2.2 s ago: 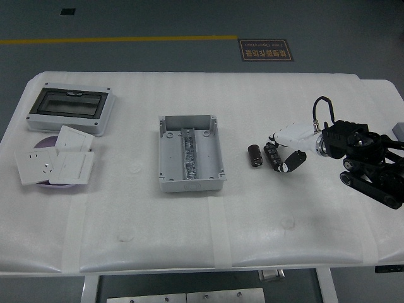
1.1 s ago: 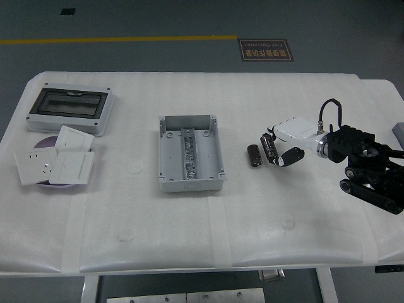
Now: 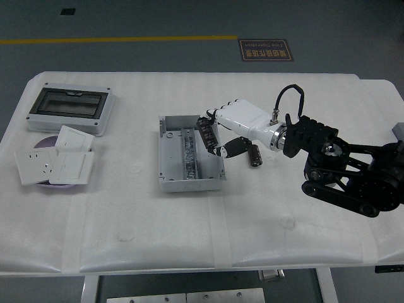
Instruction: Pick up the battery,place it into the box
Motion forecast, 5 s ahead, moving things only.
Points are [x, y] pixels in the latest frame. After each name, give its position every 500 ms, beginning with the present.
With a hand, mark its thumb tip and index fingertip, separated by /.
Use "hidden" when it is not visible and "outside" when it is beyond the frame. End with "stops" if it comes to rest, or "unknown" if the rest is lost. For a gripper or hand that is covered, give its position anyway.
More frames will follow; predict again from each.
dark cylindrical battery: [207, 134] [198, 143] [207, 162] [209, 167] stops
dark cylindrical battery: [254, 155] [254, 155] [254, 155] [254, 155] [254, 155] [254, 155] [254, 155] [253, 155] [252, 140] [232, 114] [198, 115]
right robot hand: [209, 150]/[207, 114] [203, 155]/[189, 120] [227, 159]/[220, 120] [247, 171]/[245, 134] [252, 172]/[250, 136] [251, 173]/[249, 138] [256, 168]/[252, 142] [256, 166]/[252, 143] [254, 151]/[251, 128] [233, 127]/[233, 102] [198, 129]/[199, 101]

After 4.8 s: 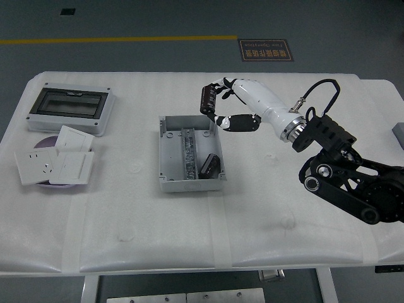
dark cylindrical battery: [208, 100] [194, 124] [189, 137] [188, 148] [188, 167] stops
right robot hand: [208, 114]/[209, 86] [196, 138]/[195, 110] [191, 150]/[189, 123] [189, 152]/[188, 125] [185, 153]/[188, 124] [204, 132]/[212, 102] [236, 99]/[249, 71] [264, 73]/[281, 44] [283, 78]/[307, 42] [304, 75]/[328, 47] [308, 67]/[327, 43]

